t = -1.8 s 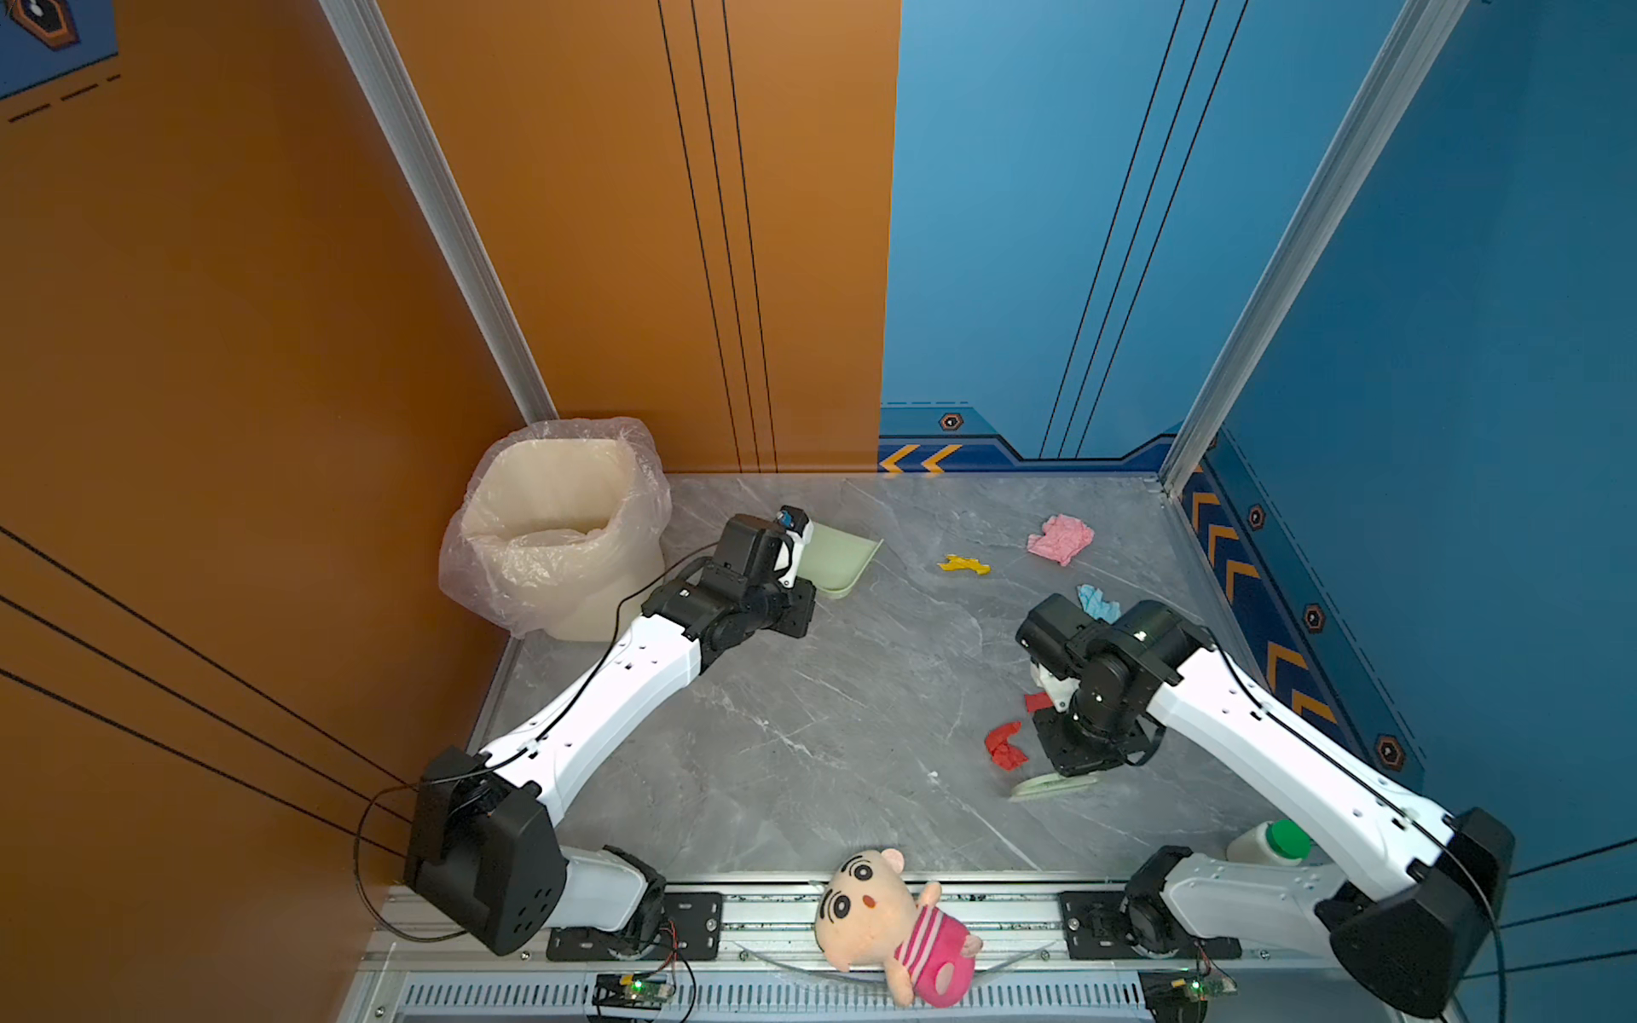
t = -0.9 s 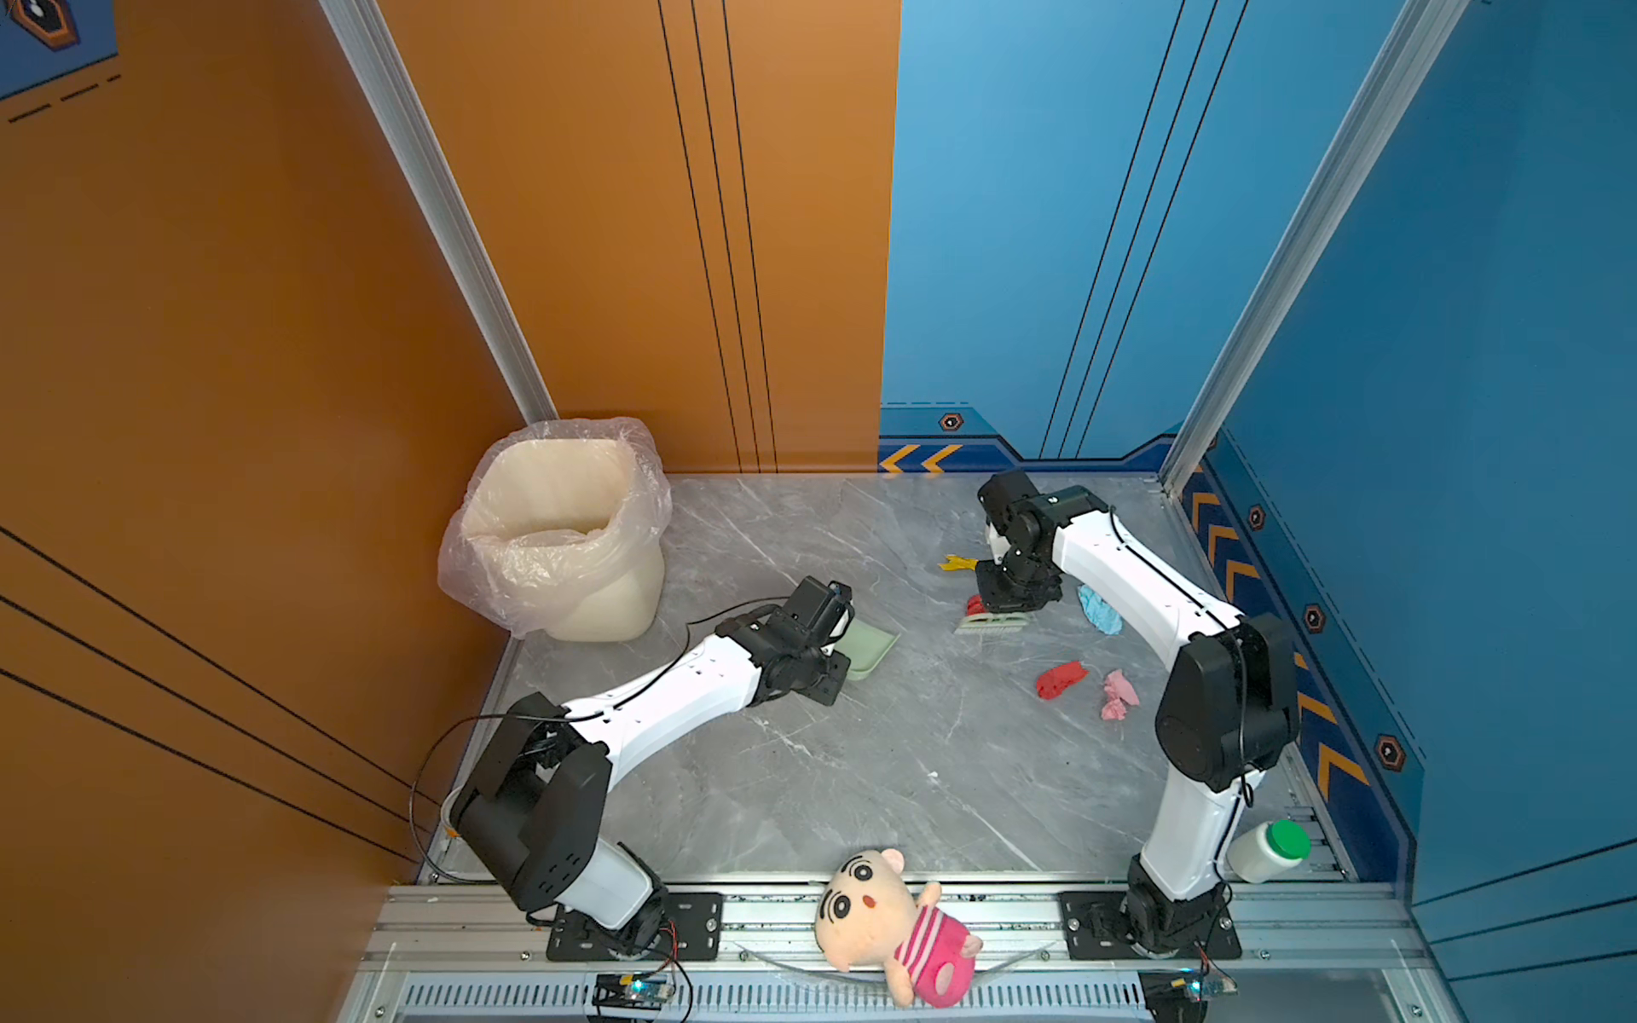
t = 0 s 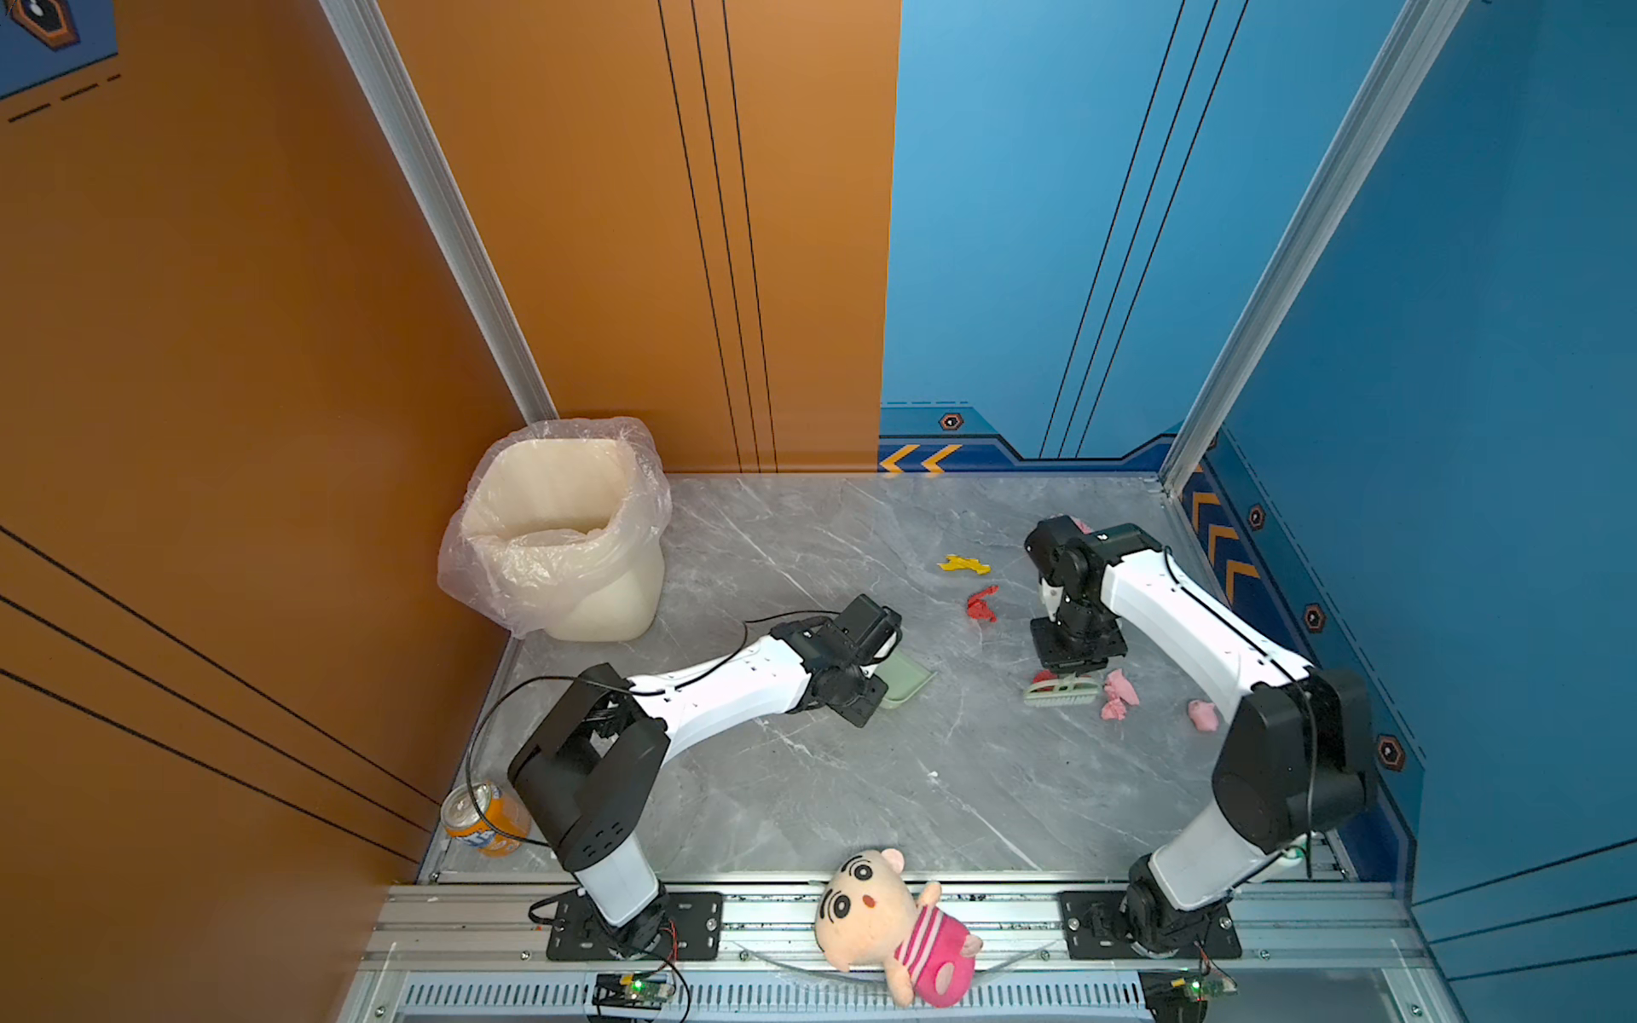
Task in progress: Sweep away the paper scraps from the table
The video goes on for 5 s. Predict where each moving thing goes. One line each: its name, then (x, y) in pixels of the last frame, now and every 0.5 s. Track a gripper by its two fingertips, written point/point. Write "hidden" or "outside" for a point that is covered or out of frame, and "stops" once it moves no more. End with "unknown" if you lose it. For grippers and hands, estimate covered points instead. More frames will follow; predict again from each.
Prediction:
pale green dustpan: (893, 678) (893, 678) (895, 679) (900, 681) (905, 683) (922, 688) stops
pale green hand brush: (1064, 688) (1015, 638) (990, 582) (994, 547) (985, 559) (1018, 562) (1011, 591) (995, 601) (984, 563) (977, 581) (1022, 593)
curled red paper scrap: (980, 604) (976, 602) (975, 601) (975, 601) (975, 601) (977, 611) (977, 611) (964, 628) (960, 633) stops
long red paper scrap: (1054, 675) (1030, 629) (1014, 599) (1013, 596) (1013, 596) (1013, 601) (1006, 603) (988, 622) (990, 624) (990, 625) (990, 639)
yellow paper scrap: (964, 565) (964, 565) (964, 565) (966, 567) (972, 573) (970, 592) (969, 593) (962, 594) (964, 596) (967, 602) (965, 618)
robot's left gripper: (855, 691)/(865, 698) (854, 691)/(864, 698) (857, 691)/(866, 698) (862, 696)/(871, 704) (865, 699)/(875, 707) (882, 701)/(891, 709) stops
robot's right gripper: (1062, 674)/(1074, 672) (1007, 591)/(1017, 590) (1001, 577)/(1012, 575) (994, 522)/(1004, 523) (987, 550)/(997, 550) (1019, 556)/(1030, 558) (1025, 581)/(1036, 584) (1002, 601)/(1013, 603) (998, 549)/(1008, 551) (981, 580)/(991, 580) (1027, 582)/(1038, 584)

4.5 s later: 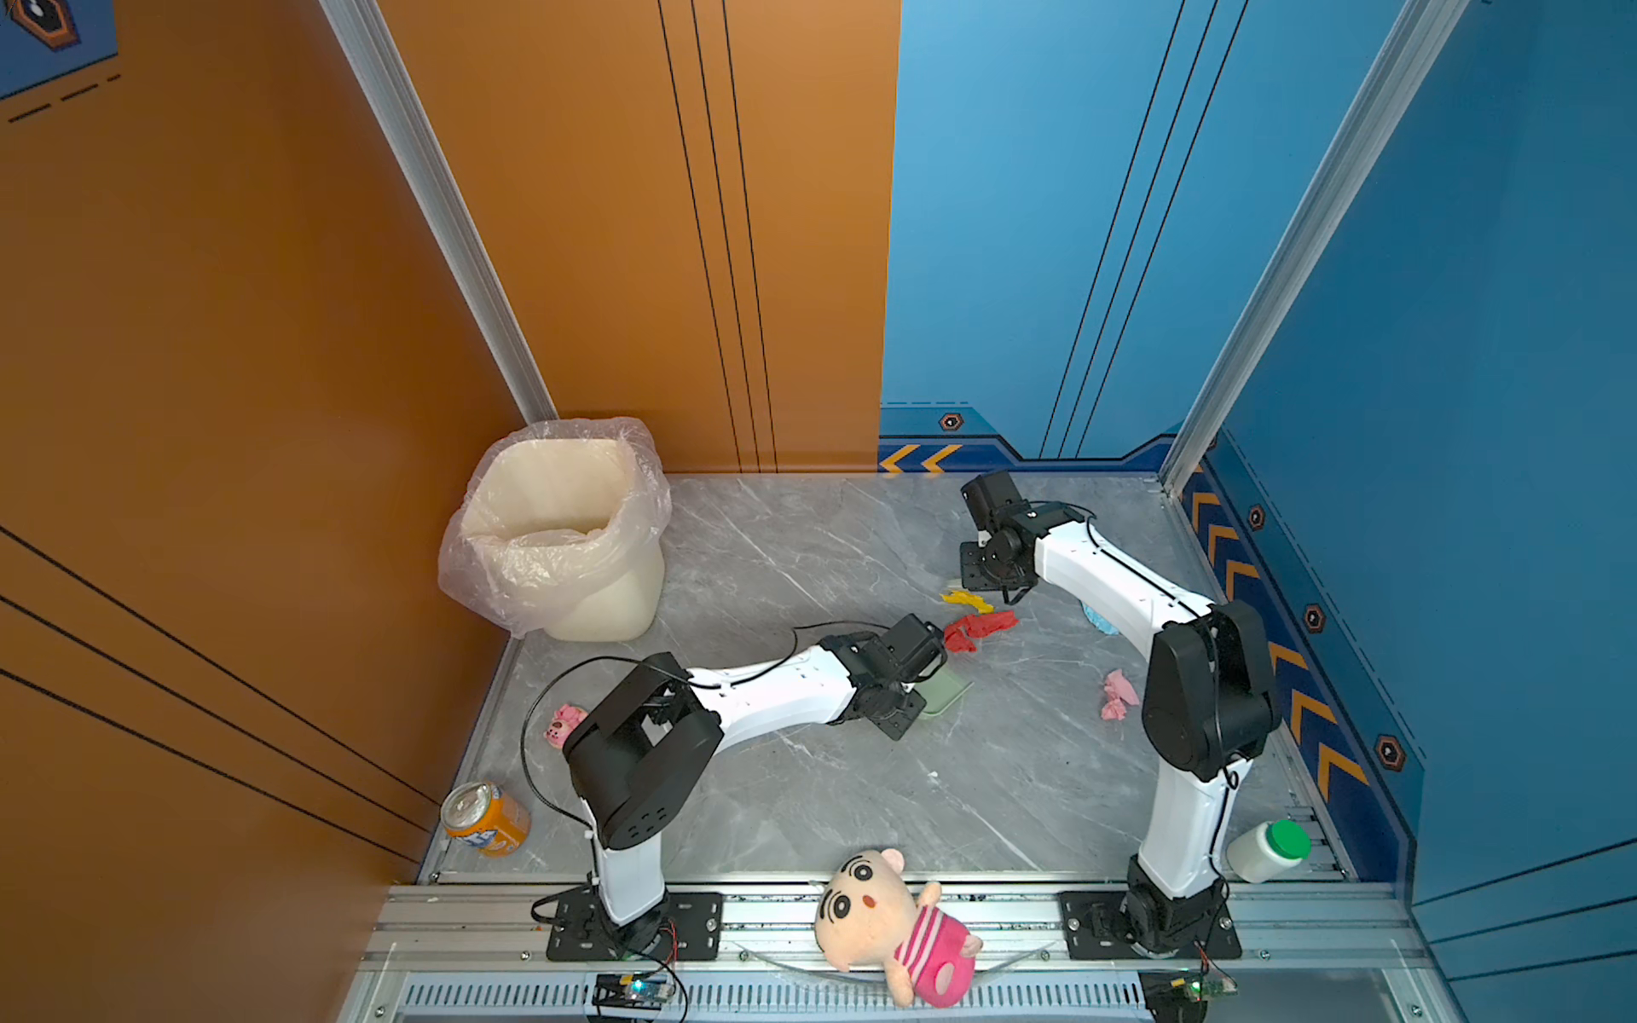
pale green hand brush: (975, 581) (1019, 593) (1023, 615) (998, 633) (972, 644) (969, 649) (995, 638) (1038, 663) (1017, 670) (1006, 675) (1022, 637)
long red paper scrap: (990, 624) (990, 638) (990, 642) (983, 652) (974, 667) (972, 668) (972, 668) (972, 668) (960, 665) (947, 672) (946, 673)
yellow paper scrap: (967, 601) (965, 617) (964, 621) (954, 621) hidden (926, 624) hidden hidden hidden hidden hidden
robot's right gripper: (980, 577)/(991, 577) (1022, 582)/(1033, 584) (1045, 604)/(1055, 609) (1004, 627)/(1014, 632) (969, 640)/(980, 644) (958, 649)/(969, 652) (999, 636)/(1010, 638) (1056, 663)/(1068, 665) (1025, 670)/(1037, 672) (1011, 674)/(1022, 674) (1026, 638)/(1037, 639)

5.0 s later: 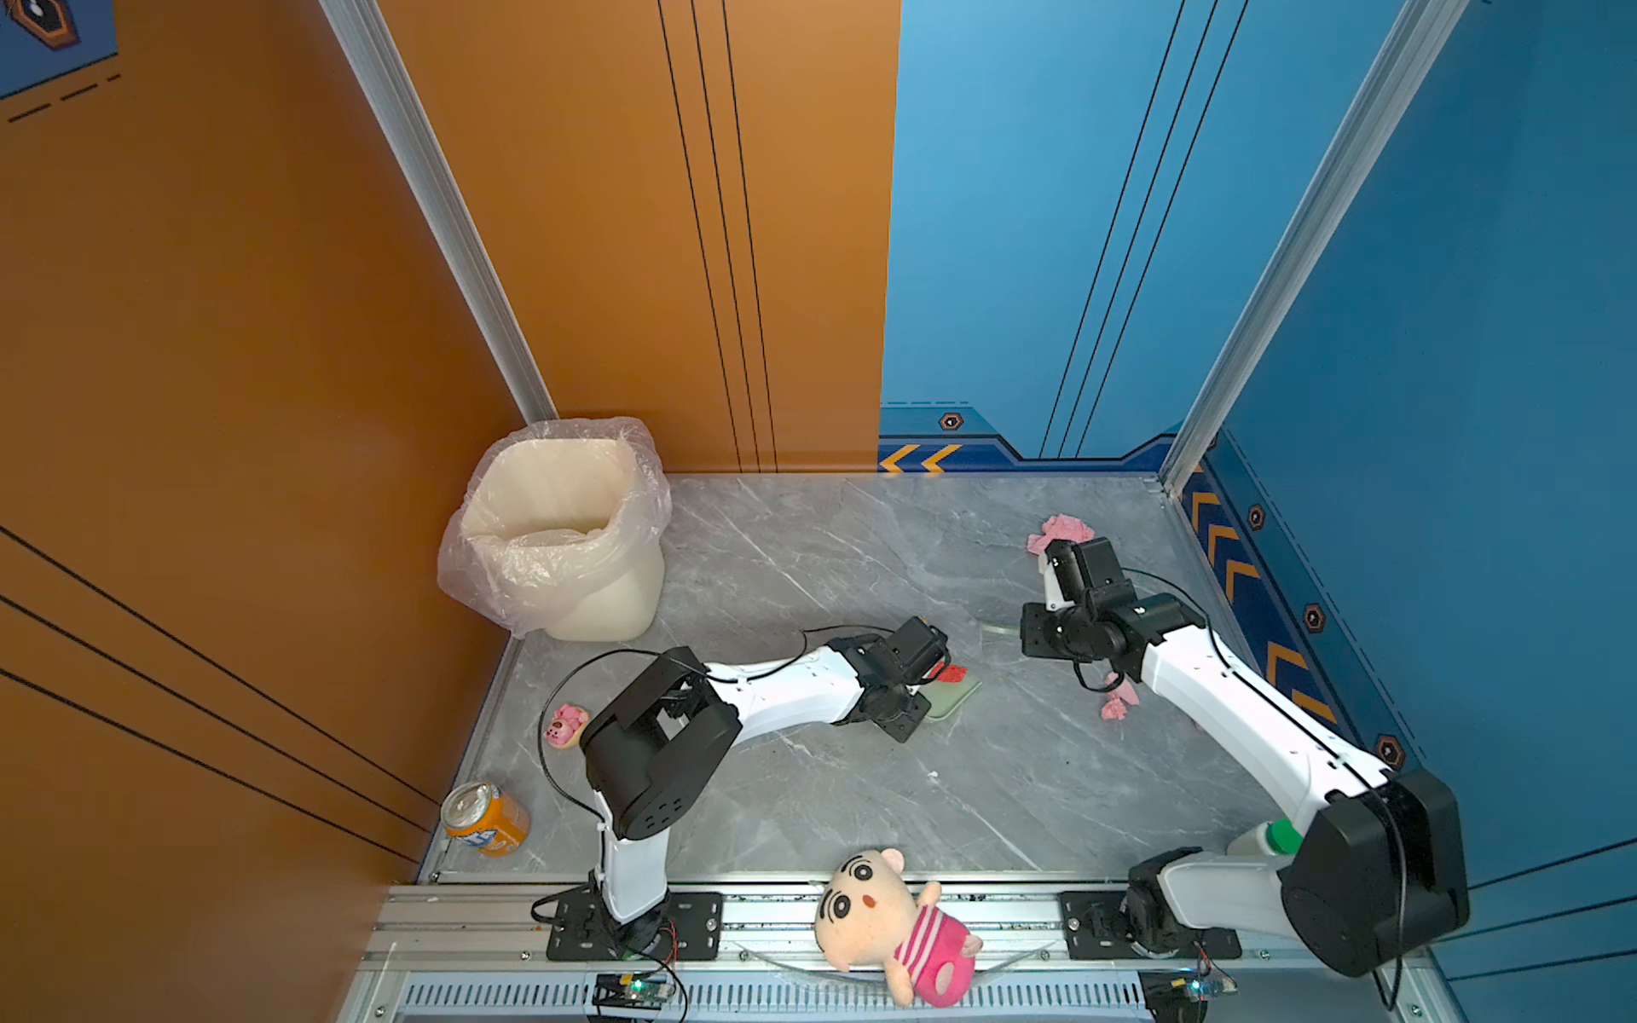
pale green dustpan: (936, 688) (936, 688) (935, 687) (934, 685) (939, 680) (918, 640) (898, 599) (821, 543) (700, 487) (643, 455) (615, 433)
pale green hand brush: (1023, 634) (980, 591) (975, 616) (975, 638) (987, 644) (1015, 624) (1043, 604) (1046, 594) (1036, 596) stops
curled red paper scrap: hidden hidden hidden hidden (929, 680) (906, 643) (884, 606) (804, 551) (682, 498) (626, 471) (591, 460)
long red paper scrap: (946, 673) (949, 675) (949, 677) (950, 679) (954, 683) (935, 643) (916, 604) (840, 545) (725, 481) (654, 445) (594, 446)
yellow paper scrap: hidden hidden hidden hidden (939, 673) (917, 631) (896, 590) (817, 531) (699, 481) (636, 457) (586, 453)
robot's left gripper: (896, 705)/(905, 712) (897, 706)/(906, 714) (896, 705)/(906, 712) (896, 700)/(905, 707) (902, 698)/(912, 705) (899, 694)/(909, 700) (877, 647)/(888, 653) (791, 580)/(804, 584) (669, 524)/(683, 523) (637, 496)/(646, 488) (623, 488)/(627, 479)
robot's right gripper: (1024, 633)/(1035, 634) (980, 591)/(990, 592) (963, 611)/(974, 610) (971, 644)/(981, 643) (989, 643)/(999, 643) (1036, 595)/(1046, 598) (1075, 595)/(1086, 599) (1061, 595)/(1071, 598) (1050, 600)/(1061, 604) stops

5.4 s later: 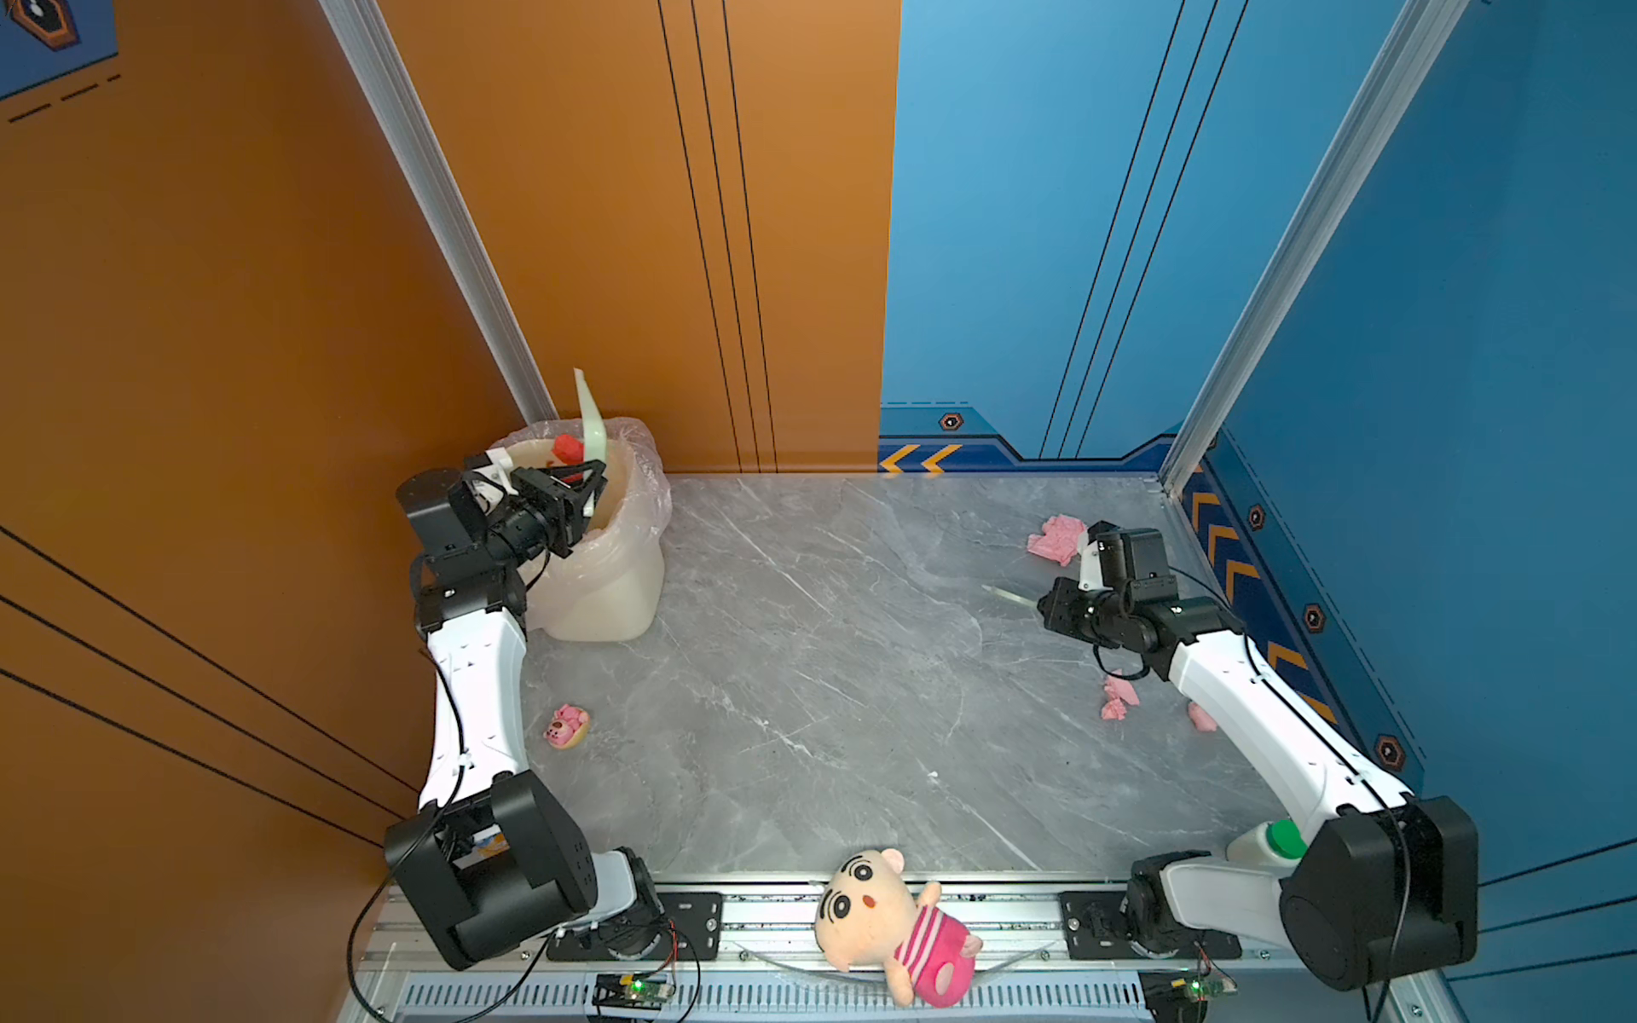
pale green dustpan: (591, 427) (587, 416) (583, 404) (688, 414) (803, 491) (888, 575) (893, 619) (898, 644) stops
pale green hand brush: (1026, 601) (1027, 601) (1028, 601) (1069, 583) (1113, 535) (1090, 514) (1074, 535) (1049, 550) (1003, 575) (962, 607) (957, 621)
large pink paper scrap: (1059, 540) (1059, 540) (1059, 540) (1059, 540) (1059, 540) (1059, 540) (1049, 542) (1021, 550) (972, 583) (928, 617) (919, 640)
robot's left gripper: (604, 476)/(603, 466) (596, 458)/(592, 447) (606, 450)/(602, 439) (700, 464)/(707, 456) (796, 533)/(807, 532) (848, 603)/(860, 608) (856, 637)/(867, 643) (864, 660)/(874, 666) (870, 675)/(880, 680) stops
robot's right gripper: (1042, 605)/(1051, 608) (1039, 607)/(1048, 610) (1044, 605)/(1054, 608) (1086, 588)/(1097, 592) (1127, 536)/(1137, 543) (1101, 508)/(1110, 514) (1081, 534)/(1090, 538) (1055, 554)/(1064, 557) (1008, 585)/(1019, 587) (960, 615)/(970, 617) (951, 629)/(961, 630)

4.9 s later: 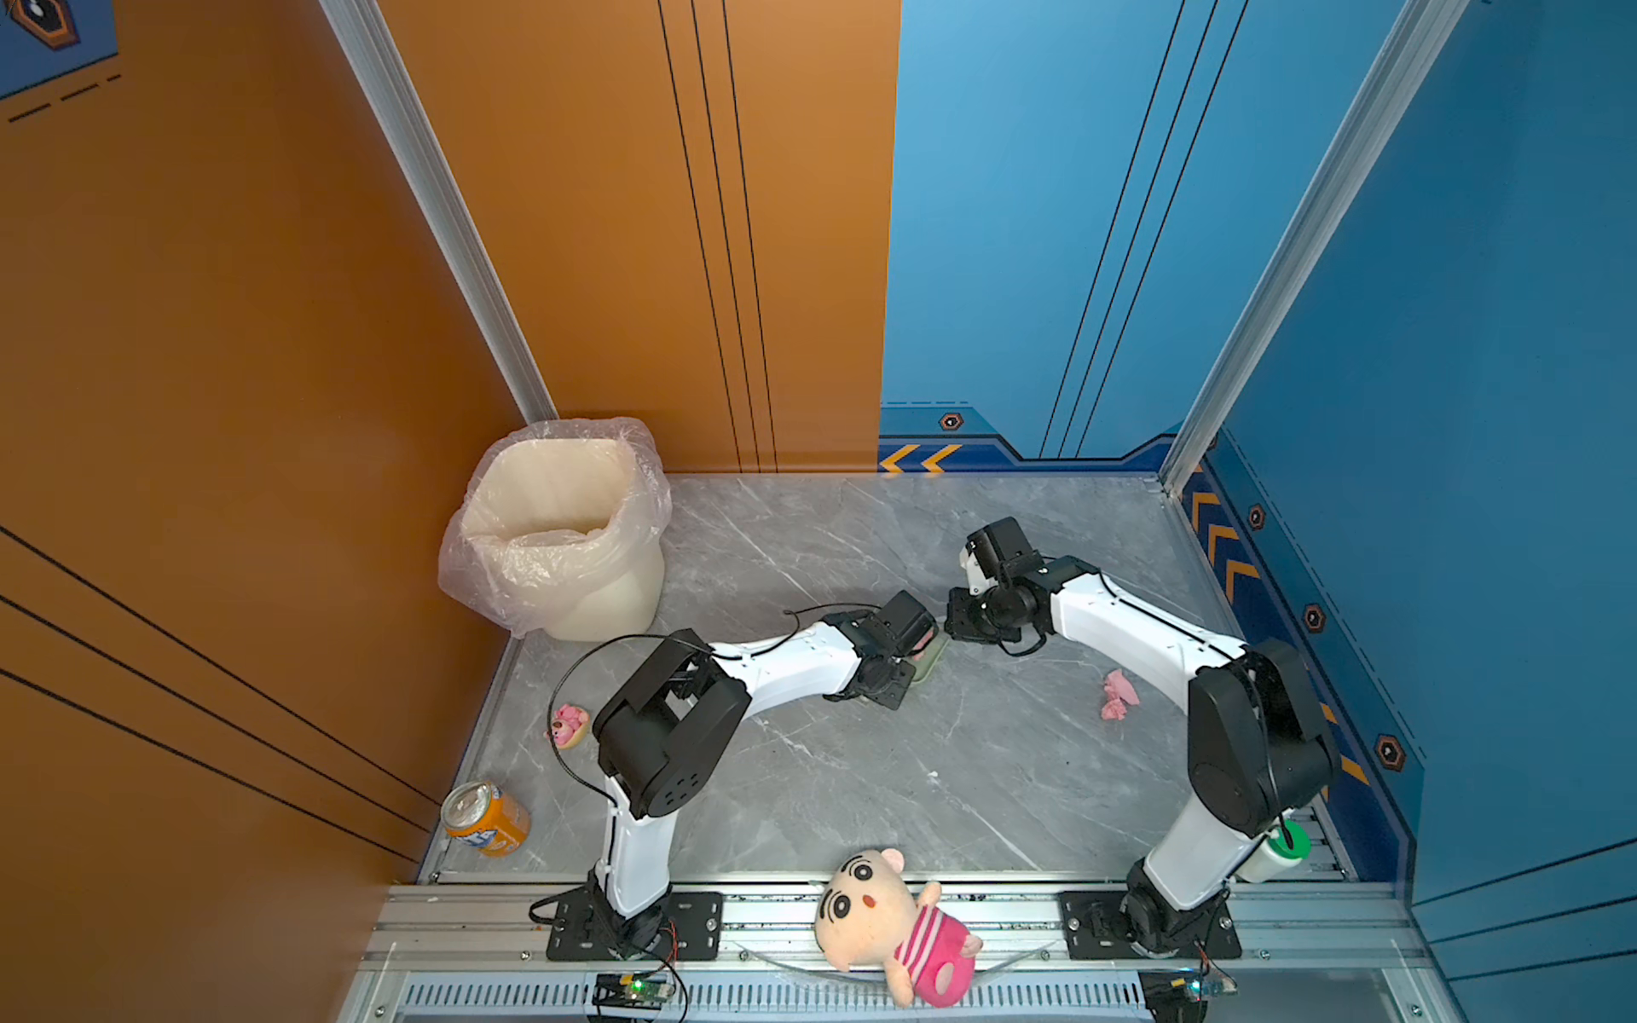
pale green dustpan: (908, 652) (908, 652) (900, 636) (891, 620) (883, 604) (794, 550) (714, 505) (658, 469) (625, 438) (610, 418) (602, 415)
pale green hand brush: (954, 621) (969, 621) (987, 620) (1005, 618) (1023, 616) (1020, 616) (1015, 617) (1004, 619) (993, 620) stops
large pink paper scrap: (918, 639) (921, 644) (912, 628) (904, 612) (895, 596) (802, 546) (718, 500) (654, 463) (607, 434) (578, 424) (563, 435)
robot's left gripper: (876, 677)/(886, 683) (878, 676)/(888, 681) (879, 678)/(890, 683) (873, 670)/(884, 675) (851, 639)/(862, 643) (771, 592)/(785, 593) (701, 555)/(715, 554) (651, 518)/(663, 514) (623, 485)/(630, 477) (616, 466)/(618, 456) (616, 457)/(614, 447)
robot's right gripper: (948, 628)/(957, 629) (967, 624)/(977, 625) (991, 613)/(1001, 615) (1027, 614)/(1037, 618) (1035, 618)/(1045, 622) (1033, 618)/(1043, 622) (1026, 620)/(1036, 624) (1016, 622)/(1026, 625) (1001, 623)/(1011, 626) stops

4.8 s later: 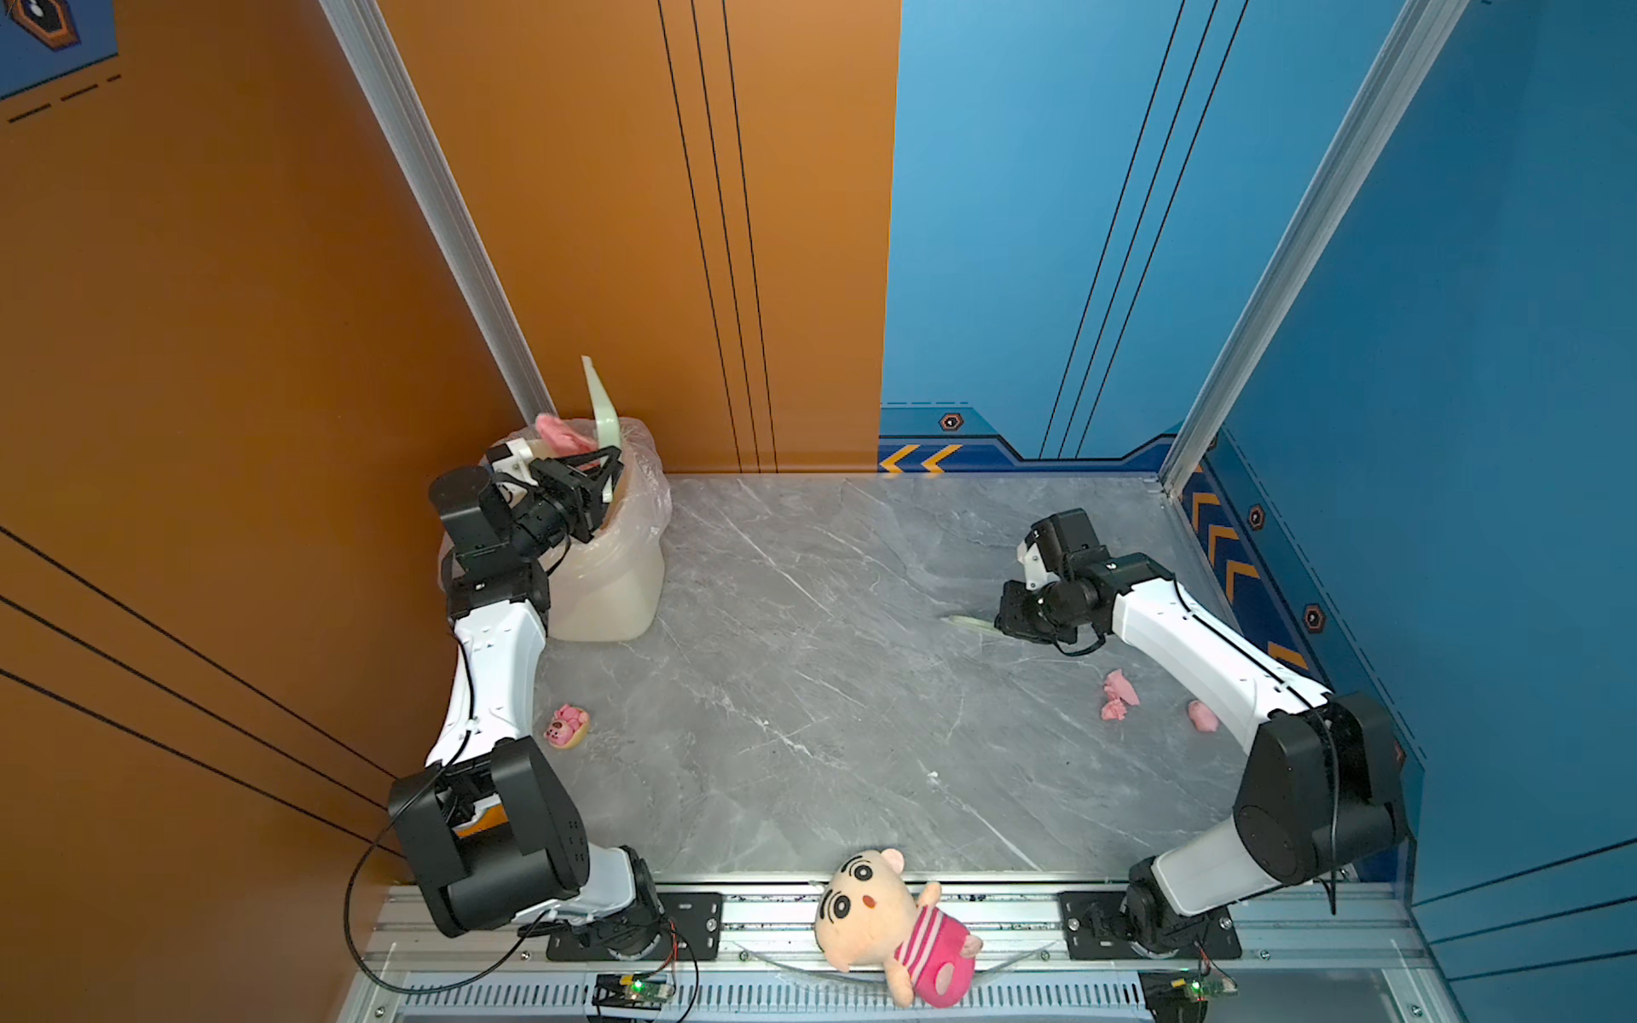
pale green dustpan: (604, 417) (598, 412) (601, 407) (689, 430) (811, 506) (879, 592) (900, 633) (907, 650) (914, 659) (929, 669) (949, 675)
pale green hand brush: (985, 624) (985, 621) (982, 616) (1014, 597) (1118, 616) (1145, 685) (1142, 683) (1103, 662) (1071, 623) (1091, 586) (1131, 591)
small twisted pink paper scrap: (1118, 696) (1118, 696) (1118, 696) (1118, 696) (1118, 696) (1118, 696) (1118, 696) (1092, 675) (1058, 645) (1041, 627) (1041, 627)
robot's left gripper: (618, 461)/(616, 451) (616, 455)/(613, 445) (619, 456)/(618, 447) (689, 479)/(697, 473) (801, 550)/(812, 549) (851, 630)/(862, 634) (865, 655)/(876, 660) (875, 677)/(885, 683) (876, 677)/(886, 684) (894, 682)/(904, 689) (911, 694)/(920, 702)
robot's right gripper: (999, 624)/(1008, 626) (997, 621)/(1007, 624) (997, 616)/(1007, 619) (1017, 592)/(1028, 594) (1125, 617)/(1137, 621) (1167, 687)/(1180, 693) (1144, 674)/(1156, 681) (1114, 671)/(1125, 677) (1053, 612)/(1062, 617) (1129, 579)/(1139, 585) (1132, 608)/(1142, 614)

